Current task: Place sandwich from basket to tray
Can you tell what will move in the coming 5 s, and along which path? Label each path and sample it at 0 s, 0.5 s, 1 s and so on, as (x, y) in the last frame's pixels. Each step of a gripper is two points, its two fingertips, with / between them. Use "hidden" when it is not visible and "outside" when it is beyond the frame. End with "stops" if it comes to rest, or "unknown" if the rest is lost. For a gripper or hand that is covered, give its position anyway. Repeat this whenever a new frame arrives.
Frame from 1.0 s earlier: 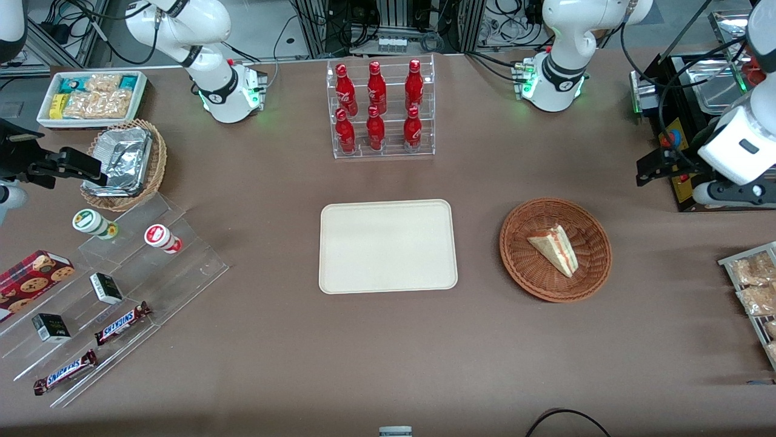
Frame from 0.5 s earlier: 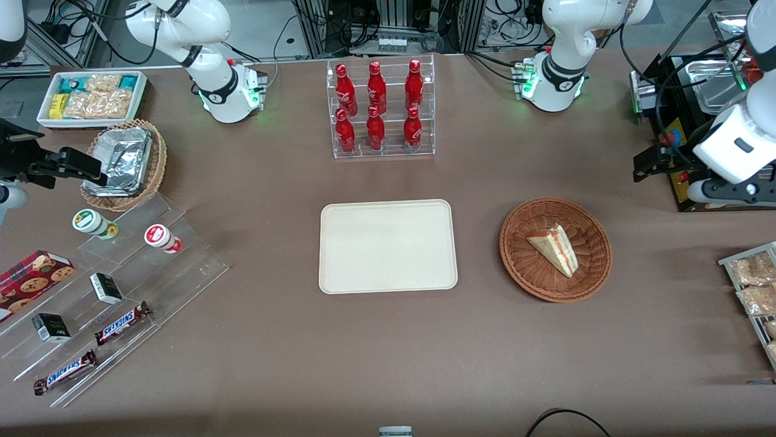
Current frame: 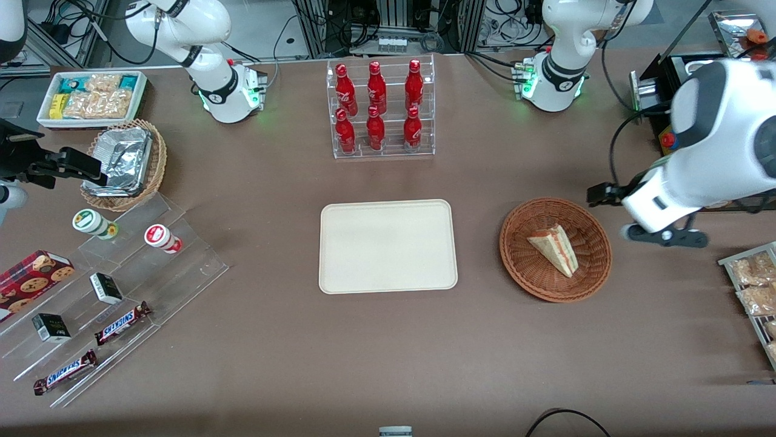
triangular sandwich: (554, 249) (554, 249) (554, 249) (554, 249) (554, 249) (554, 250) (553, 248) (522, 247) (461, 249) (424, 249) (409, 248)
gripper: (593, 203)/(636, 207) (567, 227)/(606, 226) (553, 246)/(583, 231) (554, 252)/(575, 229) (545, 250)/(565, 226) (545, 247)/(558, 230) (552, 241)/(557, 235) (536, 240)/(540, 237) (459, 241)/(464, 239) (398, 231)/(404, 230) (391, 231)/(396, 230)

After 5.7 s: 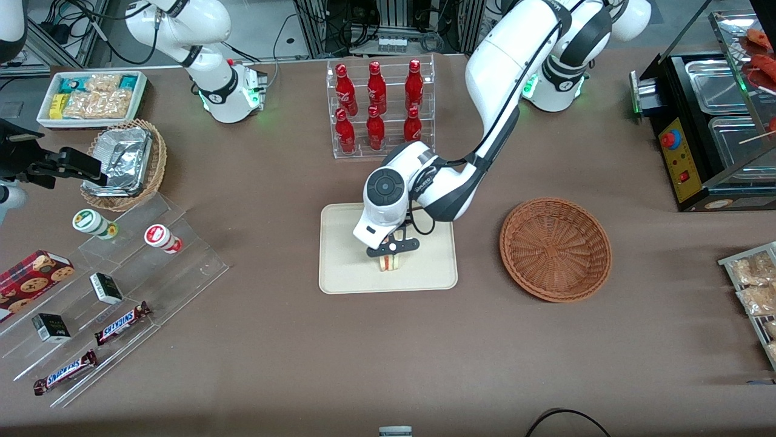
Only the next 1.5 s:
gripper: (384, 231)/(391, 229) (371, 235)/(399, 229) (399, 248)/(436, 241) (475, 246)/(514, 244)

